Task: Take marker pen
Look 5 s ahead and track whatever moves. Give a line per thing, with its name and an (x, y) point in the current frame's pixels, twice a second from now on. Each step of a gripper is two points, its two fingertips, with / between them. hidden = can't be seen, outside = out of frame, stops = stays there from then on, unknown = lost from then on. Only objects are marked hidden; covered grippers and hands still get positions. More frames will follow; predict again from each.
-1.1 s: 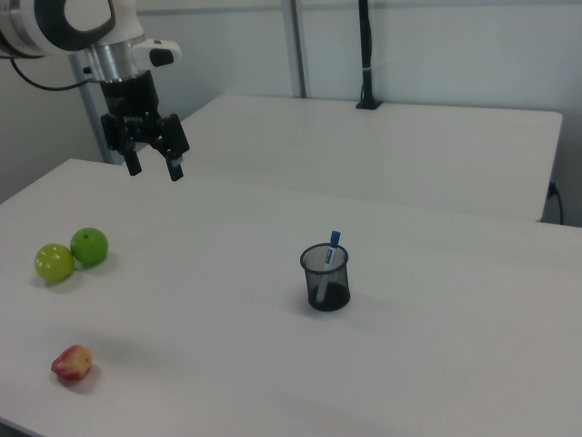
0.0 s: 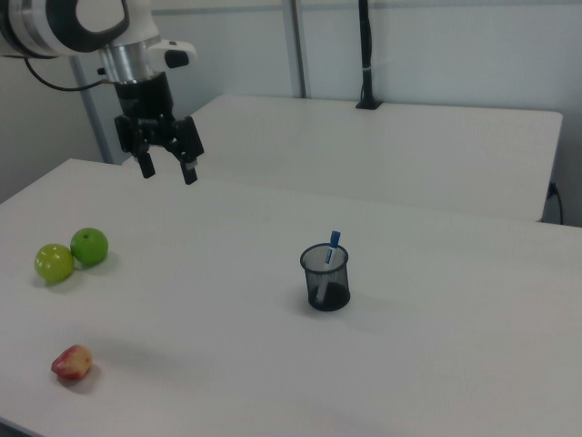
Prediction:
blue and white marker pen: (327, 267) (327, 267) (327, 267) (327, 267) (327, 267) (327, 267) (327, 267) (328, 267) (329, 268) (326, 245) (324, 223)
gripper: (191, 181)/(153, 176) (232, 192)/(191, 185) (271, 192)/(232, 186) (312, 206)/(274, 199) (341, 224)/(306, 217) (348, 237)/(325, 232) (345, 239)/(329, 235) (343, 239)/(331, 236) (341, 238)/(334, 237) (341, 233)/(334, 231) (337, 209)/(331, 207)

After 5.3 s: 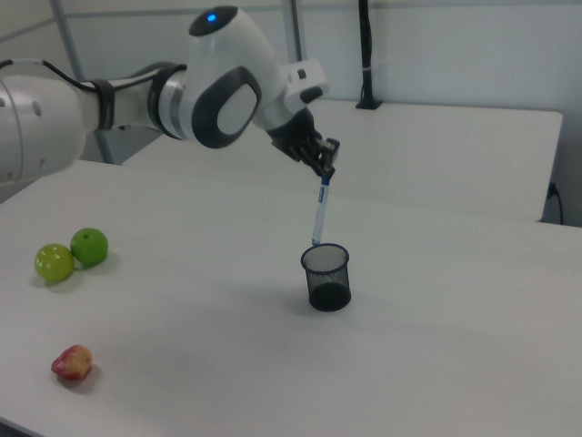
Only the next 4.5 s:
blue and white marker pen: (322, 208) (280, 207) (239, 207) (215, 227) (195, 253) (176, 279) (175, 290) stops
gripper: (331, 174)/(324, 173) (319, 145)/(312, 143) (259, 167)/(252, 166) (207, 202)/(200, 200) (192, 236)/(185, 234) (191, 255)/(184, 254) (192, 255)/(182, 253) (206, 253)/(172, 245) (206, 249)/(172, 241) (196, 207)/(160, 205)

